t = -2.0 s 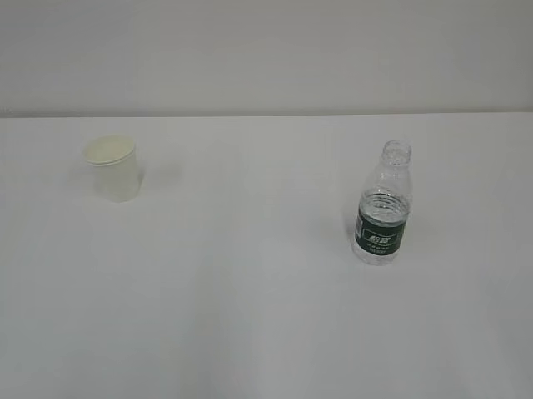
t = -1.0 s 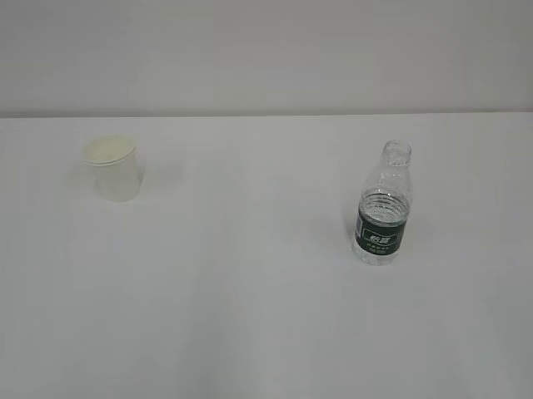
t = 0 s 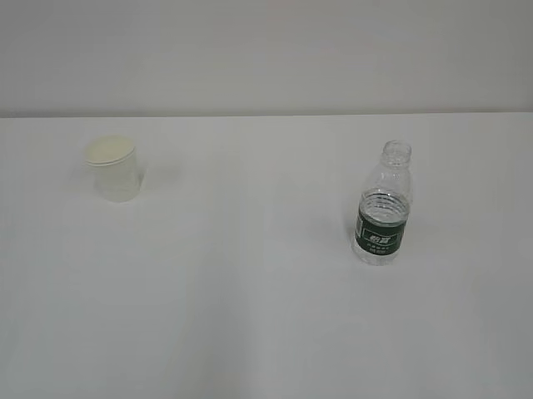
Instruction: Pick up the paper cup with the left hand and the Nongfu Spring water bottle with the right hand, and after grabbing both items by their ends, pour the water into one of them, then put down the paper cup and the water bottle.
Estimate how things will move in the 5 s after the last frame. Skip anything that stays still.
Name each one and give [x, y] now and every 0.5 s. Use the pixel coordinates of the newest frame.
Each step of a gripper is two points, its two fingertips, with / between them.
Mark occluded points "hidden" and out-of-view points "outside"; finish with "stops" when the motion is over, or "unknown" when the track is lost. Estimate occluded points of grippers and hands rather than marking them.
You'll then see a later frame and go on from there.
robot's left gripper: outside outside outside outside outside outside outside/[28, 79] [21, 109]/[60, 108] [45, 169]/[81, 170] [65, 191]/[99, 195] [66, 191]/[100, 195]
robot's right gripper: outside outside outside outside outside outside outside [495, 120]/outside [452, 181]/[504, 173] [418, 251]/[465, 241] [386, 244]/[432, 232]

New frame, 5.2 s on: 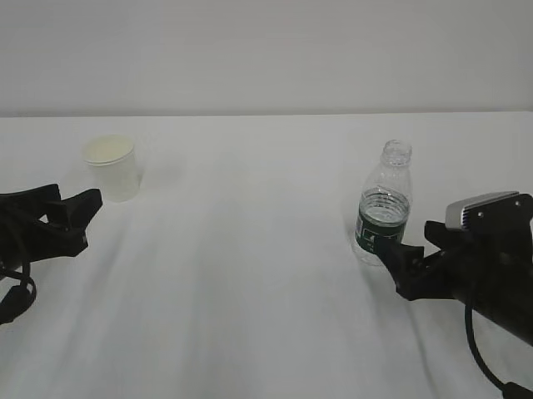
robot's left gripper: [67, 191]/[100, 195] [67, 191]/[100, 195] [67, 191]/[100, 195] [67, 191]/[100, 195] [71, 202]/[104, 206] [71, 202]/[104, 206] [72, 202]/[105, 206] stops
robot's right gripper: [377, 243]/[422, 231] [365, 238]/[407, 228] [355, 223]/[396, 215] [353, 213]/[393, 206] [352, 210]/[393, 201] [353, 212]/[393, 203] [356, 223]/[395, 213] [353, 232]/[391, 222] [351, 222]/[388, 213] [352, 219]/[385, 211] [354, 218]/[383, 210]

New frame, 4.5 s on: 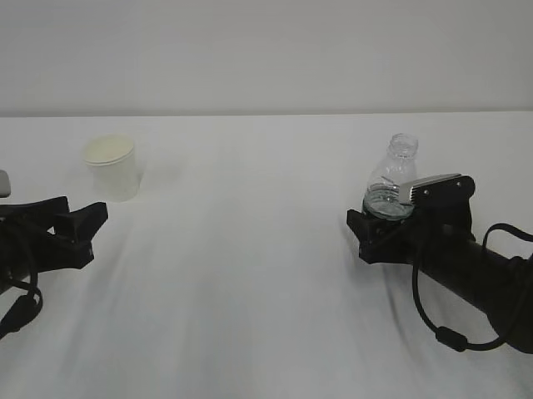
clear water bottle with green label: [389, 199] [389, 197] [389, 195] [392, 190] [396, 183] [395, 180] [394, 172] [393, 177] stops
robot's left gripper: [75, 204]/[106, 209] [75, 204]/[106, 209] [75, 204]/[106, 209] [92, 198]/[121, 202] [87, 187]/[128, 190] [99, 190]/[144, 192] [93, 188]/[138, 187] [103, 180]/[147, 178] [108, 179]/[150, 176] [99, 168]/[141, 165] [104, 164]/[143, 161]
robot's right gripper: [352, 219]/[385, 211] [354, 218]/[383, 210] [355, 218]/[382, 210] [361, 203]/[388, 194] [363, 205]/[389, 196] [363, 205]/[390, 196] [357, 190]/[384, 179] [359, 201]/[385, 190] stops

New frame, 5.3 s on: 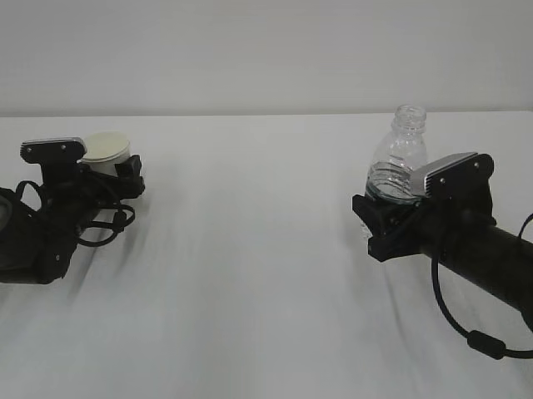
white paper cup: [109, 165] [110, 164] [115, 163] [139, 167] [164, 171] [189, 181] [257, 219] [291, 229] [313, 236] [331, 241] [345, 245]
clear water bottle with green label: [393, 179] [393, 179] [393, 179] [395, 180] [398, 181] [405, 179] [439, 174] [463, 186] [481, 188] [493, 188] [495, 186]
robot's left gripper: [104, 164]/[142, 161] [107, 164]/[139, 162] [118, 163]/[144, 162] [138, 161]/[165, 165] [152, 153]/[178, 160] [200, 175]/[220, 187] [272, 213]/[289, 232] [307, 224]/[324, 248] [330, 243]/[346, 271] [346, 230]/[361, 258] [355, 243]/[370, 272]
robot's right gripper: [359, 201]/[385, 190] [359, 201]/[385, 190] [359, 201]/[385, 190] [359, 201]/[385, 190] [362, 199]/[389, 189] [369, 199]/[397, 188] [397, 198]/[428, 188] [418, 201]/[452, 191] [436, 202]/[472, 191] [449, 223]/[485, 210] [453, 214]/[487, 194]

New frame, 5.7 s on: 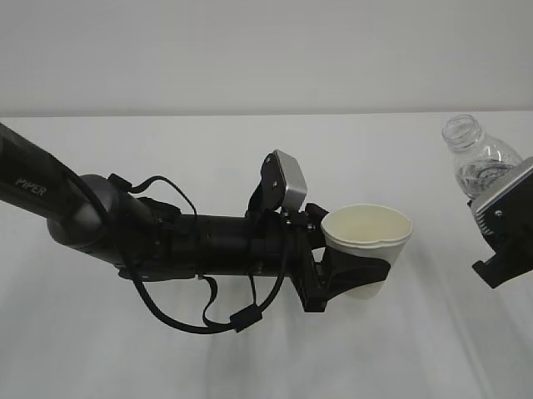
white paper cup: [365, 250] [366, 248] [368, 245] [375, 250] [380, 254] stops
clear water bottle with green label: [499, 183] [495, 186] [491, 189] [489, 191] [487, 192] [486, 191] [483, 190] [478, 192] stops
robot's left gripper: [378, 244]/[395, 274] [381, 236]/[398, 266] [381, 238]/[398, 268] [384, 240]/[401, 270] [393, 248]/[410, 280] [393, 249]/[410, 280] [393, 249]/[410, 280] [393, 250]/[410, 281] stops
robot's right gripper: [478, 208]/[511, 181] [482, 208]/[510, 178] [487, 209]/[510, 177] [489, 207]/[510, 172] [492, 205]/[509, 170] [493, 205]/[508, 169] [489, 197]/[503, 161] stops

